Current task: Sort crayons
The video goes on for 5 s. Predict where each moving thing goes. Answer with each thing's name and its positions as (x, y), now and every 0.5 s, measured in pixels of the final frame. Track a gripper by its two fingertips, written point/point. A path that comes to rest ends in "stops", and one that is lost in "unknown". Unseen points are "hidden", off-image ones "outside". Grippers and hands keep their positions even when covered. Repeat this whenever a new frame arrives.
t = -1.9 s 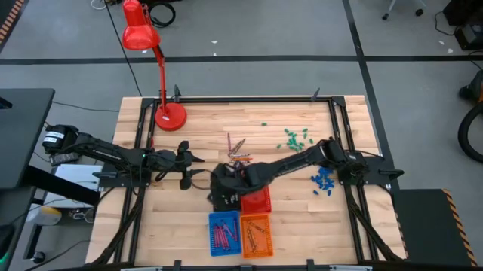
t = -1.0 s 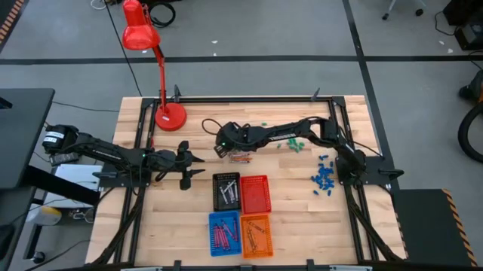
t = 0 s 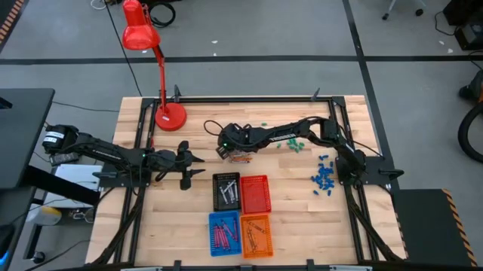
pink crayon: hidden hidden hidden hidden hidden hidden (227, 222) (226, 229) hidden hidden (226, 235)
gray crayon: (241, 162) (241, 162) (241, 162) (242, 167) (243, 169) hidden (244, 173) (244, 173) (244, 173) hidden hidden
robot's left gripper: (205, 162)/(206, 170) (205, 161)/(206, 170) (205, 161)/(206, 170) (205, 162)/(206, 170) (205, 162)/(206, 170) (205, 162)/(205, 170) (205, 162)/(205, 170) (205, 162)/(206, 170) (205, 162)/(206, 170) (206, 160)/(207, 168) (214, 155)/(215, 162)
robot's right gripper: (227, 142)/(232, 138) (226, 144)/(231, 140) (227, 147)/(229, 145) (227, 148)/(228, 147) (217, 161)/(218, 160) (219, 196)/(220, 195) (231, 224)/(232, 223) (228, 230)/(229, 229) (227, 232)/(231, 227) (242, 191)/(246, 187) (252, 163)/(253, 161)

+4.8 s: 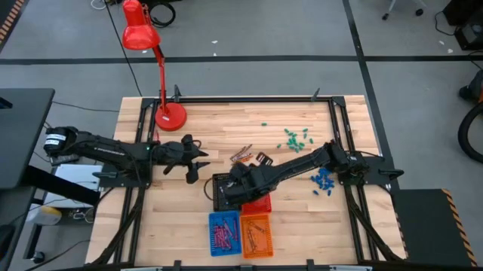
brown crayon: (239, 154) (239, 154) (239, 154) (239, 154) (239, 154) (239, 153) (239, 153) (241, 156) (242, 168) (241, 178) hidden
robot's left gripper: (209, 155)/(210, 163) (222, 151)/(223, 157) (232, 143)/(234, 150) (238, 146)/(240, 152) (237, 145)/(239, 150) (233, 147)/(234, 151) (231, 147)/(232, 148) (243, 154)/(244, 155) (249, 171)/(250, 172) (244, 176)/(245, 177) (255, 180)/(256, 181)
robot's right gripper: (247, 174)/(249, 171) (262, 153)/(262, 151) (266, 149)/(267, 148) (255, 151)/(256, 150) (254, 148)/(255, 147) (255, 147)/(255, 145) (255, 147)/(255, 146) (263, 139)/(264, 138) (266, 138)/(266, 137) (263, 147)/(264, 145) (267, 142)/(268, 141)

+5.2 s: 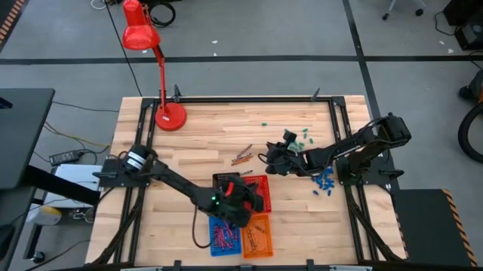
robot's left gripper: (256, 183)/(258, 183) (256, 190)/(257, 191) (252, 187)/(257, 190) (246, 163)/(251, 166) (243, 149)/(247, 152) (243, 149)/(247, 152) (242, 146)/(246, 149) (241, 148)/(243, 150) (238, 151)/(239, 152) (225, 152)/(225, 153) (229, 165)/(229, 166)

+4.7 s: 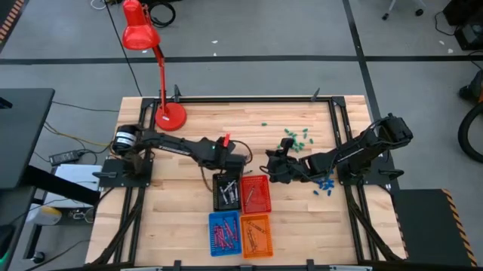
robot's left gripper: (221, 155)/(222, 155) (237, 178)/(238, 179) (253, 188)/(255, 189) (250, 187)/(254, 189) (243, 169)/(247, 173) (238, 153)/(242, 157) (241, 148)/(243, 153) (242, 152)/(243, 156) (240, 152)/(242, 157) (237, 154)/(237, 154) (237, 152)/(238, 153)

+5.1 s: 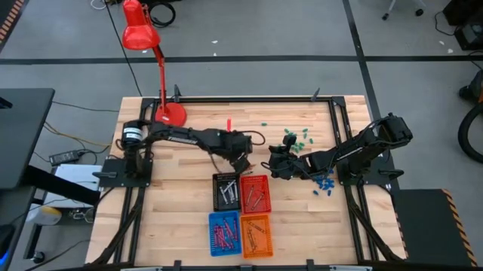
gray crayon: (244, 173) hidden hidden hidden hidden (227, 196) stops
robot's left gripper: (236, 152)/(237, 153) (230, 170)/(231, 171) (227, 189)/(228, 190) (226, 189)/(231, 191) (235, 164)/(240, 169) (243, 157)/(245, 162) (240, 161)/(242, 167) (237, 163)/(239, 168) (235, 159)/(237, 164) stops

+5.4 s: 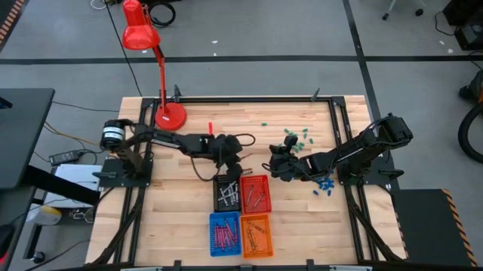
orange crayon: (244, 157) (244, 190) hidden hidden hidden (253, 241) stops
robot's left gripper: (239, 159)/(240, 159) (243, 186)/(243, 187) (249, 220)/(250, 221) (247, 236)/(248, 237) (239, 234)/(242, 235) (249, 220)/(254, 224) (245, 188)/(250, 193) (243, 165)/(246, 170) (240, 161)/(240, 167) (243, 166)/(243, 172) (243, 166)/(243, 172)

